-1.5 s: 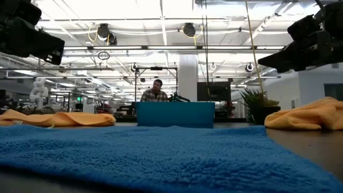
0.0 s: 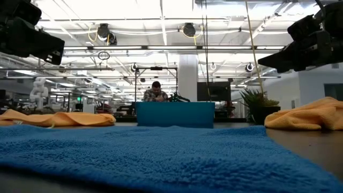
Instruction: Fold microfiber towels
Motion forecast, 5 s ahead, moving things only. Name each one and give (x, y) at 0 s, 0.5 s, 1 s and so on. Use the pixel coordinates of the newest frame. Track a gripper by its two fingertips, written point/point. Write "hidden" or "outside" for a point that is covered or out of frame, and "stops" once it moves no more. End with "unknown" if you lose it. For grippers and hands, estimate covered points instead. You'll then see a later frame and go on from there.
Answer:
left gripper: (64, 43)/(59, 64) (64, 43)/(59, 64) (64, 43)/(59, 64) (67, 32)/(60, 57) (71, 21)/(61, 49) (66, 0)/(60, 39) (76, 3)/(65, 41) (111, 5)/(86, 43) (131, 10)/(101, 43) (130, 28)/(102, 49) (123, 39)/(106, 51)

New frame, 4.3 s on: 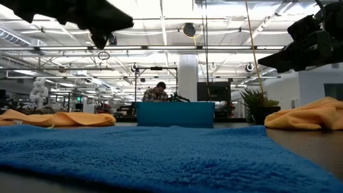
left gripper: (133, 23)/(101, 49) (126, 34)/(105, 50) (119, 46)/(108, 51) (104, 42)/(96, 52) (82, 27)/(72, 53) (70, 18)/(58, 54) outside outside outside outside (0, 121)/(1, 114)
right gripper: (258, 62)/(279, 72) (258, 62)/(279, 72) (258, 62)/(279, 72) (258, 62)/(279, 72) (258, 62)/(279, 72) (258, 62)/(279, 72) (258, 62)/(279, 72) (258, 62)/(279, 72) (258, 62)/(279, 72) (258, 56)/(279, 69) (257, 47)/(279, 65)

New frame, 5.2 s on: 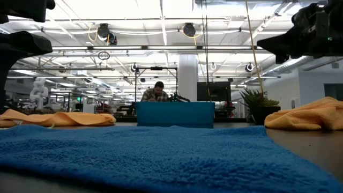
blue microfiber towel: (153, 146) (153, 146) (153, 146) (153, 146) (153, 146) (154, 145) (167, 144) (184, 137) (209, 107) (197, 94) (190, 96)
left gripper: (0, 121)/(1, 114) outside outside outside outside (15, 112)/(23, 106) (63, 85)/(70, 78) (115, 57)/(121, 49) (137, 54)/(139, 47) (139, 42)/(143, 35) (138, 40)/(142, 33)
right gripper: (257, 43)/(279, 63) (267, 31)/(279, 55) (275, 17)/(282, 43) (306, 14)/(288, 33) (333, 24)/(294, 44) (338, 29)/(294, 48) (334, 34)/(292, 50) (328, 46)/(286, 56) (319, 88)/(271, 75) (289, 76)/(264, 68) (275, 75)/(261, 76)

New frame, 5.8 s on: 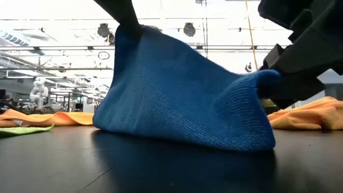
blue microfiber towel: (180, 99) (179, 94) (191, 83) (195, 87) (193, 101) (189, 117) (182, 121) (174, 124) (165, 128) (163, 132) (163, 132)
left gripper: (137, 39)/(140, 32) (122, 30)/(126, 23) (96, 21)/(102, 14) (91, 33)/(97, 27) (99, 60)/(104, 53) (119, 78)/(124, 73) (107, 96)/(112, 91) (101, 106)/(105, 102) (97, 112)/(102, 108) (94, 116)/(99, 113) (108, 84)/(113, 78)
right gripper: (257, 81)/(258, 94) (249, 79)/(250, 90) outside outside (311, 48)/(303, 41) (284, 80)/(281, 74) (274, 101)/(271, 97) (265, 113)/(263, 108) (258, 118)/(255, 110) (256, 121)/(251, 112) (236, 90)/(232, 86)

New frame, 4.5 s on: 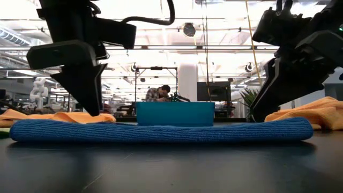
left gripper: (94, 116)/(99, 113) (108, 84)/(113, 78) (110, 94)/(114, 88) (124, 85)/(128, 80) (137, 89)/(136, 85) (143, 84)/(121, 84) (147, 81)/(108, 83) (144, 81)/(106, 83) stops
right gripper: (256, 121)/(251, 112) (236, 90)/(232, 86) (210, 60)/(206, 55) (235, 77)/(223, 74) (235, 92)/(228, 89) (231, 90)/(226, 87) (231, 93)/(228, 90) (247, 116)/(239, 112) (247, 125)/(238, 123) (235, 125)/(228, 123) (222, 122)/(217, 119)

